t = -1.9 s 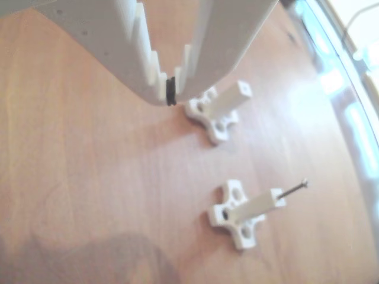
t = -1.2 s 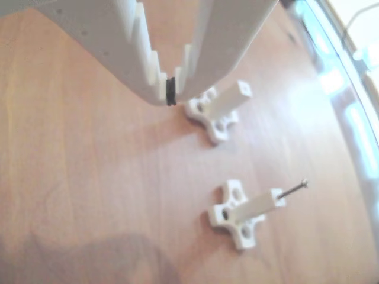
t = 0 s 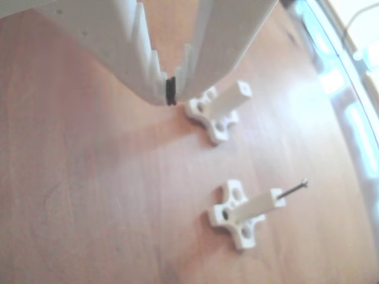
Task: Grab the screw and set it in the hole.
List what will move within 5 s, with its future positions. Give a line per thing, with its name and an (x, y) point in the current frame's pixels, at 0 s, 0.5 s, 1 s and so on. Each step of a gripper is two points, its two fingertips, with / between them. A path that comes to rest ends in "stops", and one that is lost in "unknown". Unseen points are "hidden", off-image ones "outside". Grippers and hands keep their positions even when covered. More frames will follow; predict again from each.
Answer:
silver screw: (293, 190) (296, 196) (317, 184) (258, 191) (213, 178) (202, 156) (209, 156) (199, 136) (195, 134) (185, 132) (195, 125)
white gripper: (169, 103)/(174, 102) (169, 103)/(174, 102) (169, 103)/(174, 102) (170, 105)/(184, 105) (170, 106)/(195, 106) (170, 106)/(213, 107) (170, 105)/(222, 107) (170, 105)/(228, 106) stops

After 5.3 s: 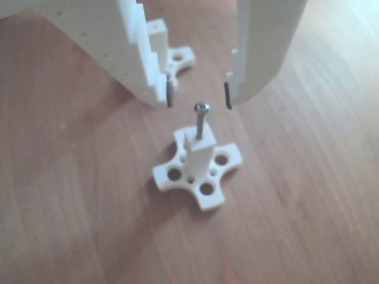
silver screw: (201, 121) (206, 112) (201, 109) (197, 105) (198, 98) (199, 100) (200, 101) (194, 103) (188, 102) (181, 102) (178, 101)
white gripper: (170, 104)/(229, 106) (170, 104)/(229, 106) (170, 104)/(229, 106) (170, 104)/(227, 106) (170, 104)/(223, 106) (170, 104)/(222, 106) (170, 104)/(220, 106) (170, 105)/(212, 106) (170, 104)/(204, 106) (170, 104)/(197, 106) (170, 104)/(190, 105)

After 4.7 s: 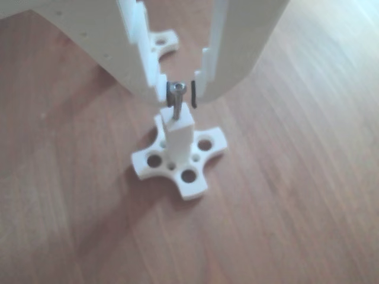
white gripper: (170, 104)/(194, 105) (169, 104)/(187, 105) (169, 105)/(183, 105) stops

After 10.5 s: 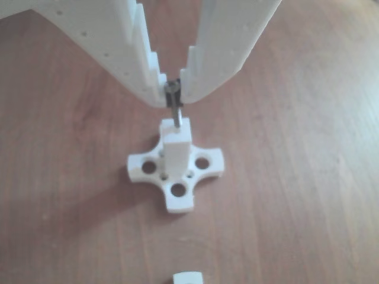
silver screw: (175, 105) (175, 105) (175, 105) (175, 104) (175, 105) (175, 105) (176, 104) (183, 104) (203, 101) (222, 101) (271, 105)
white gripper: (169, 105)/(181, 104) (169, 105)/(181, 104) (169, 105)/(181, 104) (169, 104)/(181, 104) (169, 105)/(181, 104) (169, 105)/(181, 104) (169, 105)/(183, 104) (169, 104)/(198, 105) (169, 104)/(227, 105) (169, 105)/(264, 103) (169, 104)/(189, 103)

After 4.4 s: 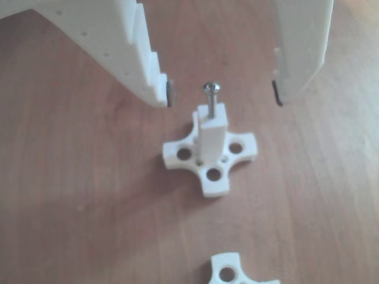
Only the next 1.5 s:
silver screw: (212, 100) (261, 104) (289, 85) (275, 78)
white gripper: (169, 105)/(280, 104) (169, 104)/(204, 103) (169, 103)/(174, 103) (169, 103)/(174, 102)

